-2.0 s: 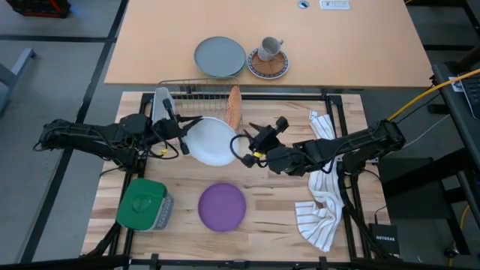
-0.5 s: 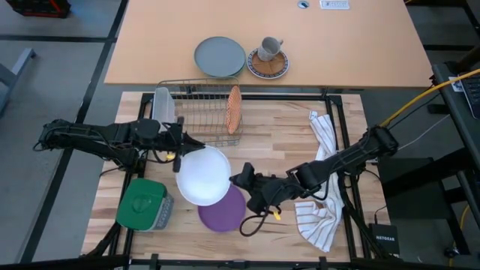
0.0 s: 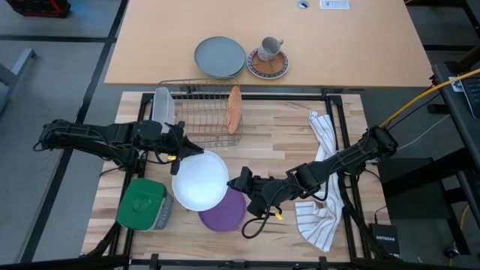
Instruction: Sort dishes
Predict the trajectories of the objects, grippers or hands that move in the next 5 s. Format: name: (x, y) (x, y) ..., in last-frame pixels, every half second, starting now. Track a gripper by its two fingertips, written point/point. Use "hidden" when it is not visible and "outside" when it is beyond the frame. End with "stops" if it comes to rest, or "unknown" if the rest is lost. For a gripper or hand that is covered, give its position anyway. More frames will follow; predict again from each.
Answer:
white plate: (200, 181) (198, 185) (200, 186) (201, 188) (203, 189) (208, 190) (211, 198) (212, 199) (211, 199) (213, 192) (220, 183)
robot's left gripper: (203, 150)/(203, 150) (203, 155)/(203, 155) (204, 156)/(204, 156) (206, 151)/(206, 153) (200, 135)/(199, 143) (186, 151)/(182, 159) (187, 174)/(182, 180) (189, 190)/(183, 196) (189, 199)/(188, 201) (191, 198)/(190, 198) (194, 194)/(194, 194)
robot's right gripper: (231, 186)/(228, 183) (226, 188)/(223, 185) (222, 190)/(219, 188) (221, 193)/(221, 192) (224, 204)/(224, 204) (227, 208)/(227, 208) (230, 215)/(230, 215) (230, 215)/(230, 215) (229, 214)/(229, 213) (229, 199)/(228, 196) (237, 191)/(236, 188)

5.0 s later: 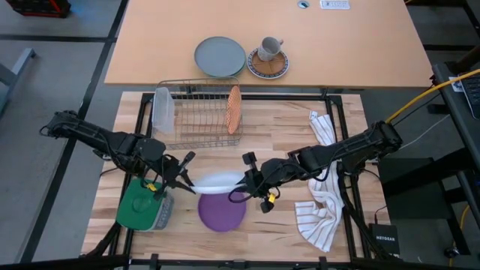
white plate: (220, 183) (216, 184) (217, 177) (219, 136) (220, 118) (221, 106) (220, 106) (217, 111) stops
robot's left gripper: (194, 194)/(194, 194) (192, 196)/(192, 196) (198, 188)/(198, 188) (210, 154)/(210, 154) (211, 113)/(211, 113) (222, 111)/(222, 111) (222, 109)/(222, 109) (218, 113)/(219, 114) (217, 112)/(219, 114) (215, 110)/(218, 113) (204, 108)/(208, 112)
robot's right gripper: (237, 191)/(236, 188) (231, 186)/(230, 176) (243, 173)/(242, 159) (256, 154)/(255, 139) (260, 137)/(260, 123) (262, 128)/(263, 116) (264, 133)/(265, 122) (259, 139)/(260, 127) stops

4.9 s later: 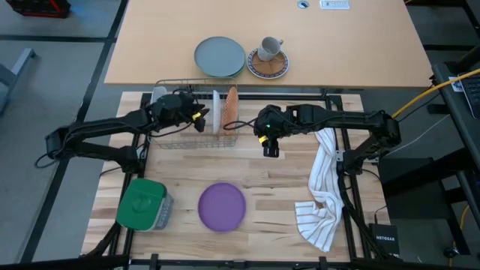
robot's left gripper: (205, 106)/(209, 109) (208, 161)/(205, 167) (208, 201)/(204, 207) (206, 222)/(200, 227) (207, 222)/(202, 226) (213, 224)/(208, 228) (224, 220)/(219, 224) (222, 225)/(217, 229) (217, 231)/(212, 234) (216, 227)/(211, 231) (215, 221)/(210, 224)
robot's right gripper: (260, 140)/(260, 128) (256, 154)/(257, 143) (252, 174)/(251, 162) (247, 183)/(248, 172) (242, 186)/(242, 174) stops

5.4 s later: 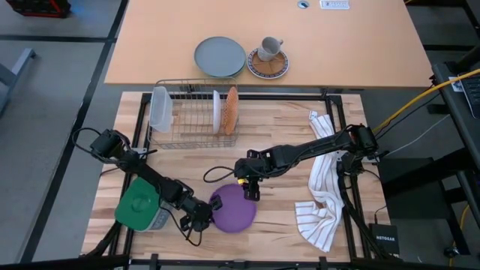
purple plate: (233, 208) (235, 189) (238, 171) (229, 142) (207, 105) (202, 103) (194, 104) (190, 107) (186, 117) (177, 134) (181, 130)
robot's left gripper: (214, 222)/(213, 222) (220, 222)/(220, 222) (231, 200)/(231, 200) (226, 160)/(226, 160) (207, 112)/(207, 112) (206, 106)/(206, 106) (194, 104)/(194, 104) (183, 106)/(183, 106) (168, 127)/(168, 127) (152, 157)/(152, 157) (170, 137)/(170, 137)
robot's right gripper: (242, 185)/(243, 174) (247, 183)/(248, 172) (264, 162)/(266, 149) (279, 157)/(281, 145) (278, 165)/(279, 153) (276, 171)/(276, 159) (275, 172)/(275, 160) stops

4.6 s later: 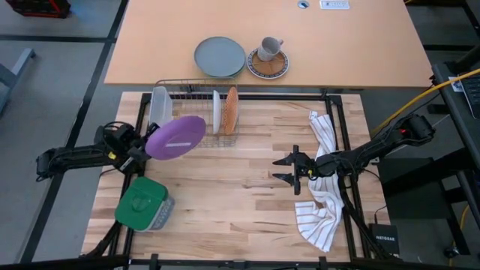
purple plate: (175, 138) (182, 128) (189, 117) (193, 111) (194, 112) (197, 113) stops
robot's left gripper: (152, 157)/(152, 157) (179, 133)/(179, 133) (185, 118)/(185, 118) (190, 113)/(190, 113) (192, 112)/(192, 112) (191, 112)/(192, 112) (192, 114)/(193, 115) (182, 115)/(183, 119) (182, 128)/(183, 134) (182, 130)/(185, 137) (183, 133)/(185, 140)
robot's right gripper: (273, 174)/(273, 163) (273, 172)/(273, 161) (272, 172)/(273, 161) (272, 172)/(273, 161) (273, 172)/(274, 161) (273, 172)/(274, 162) (273, 172)/(274, 161) (279, 166)/(280, 156) (291, 155)/(292, 144) (297, 151)/(300, 140) (296, 151)/(298, 142)

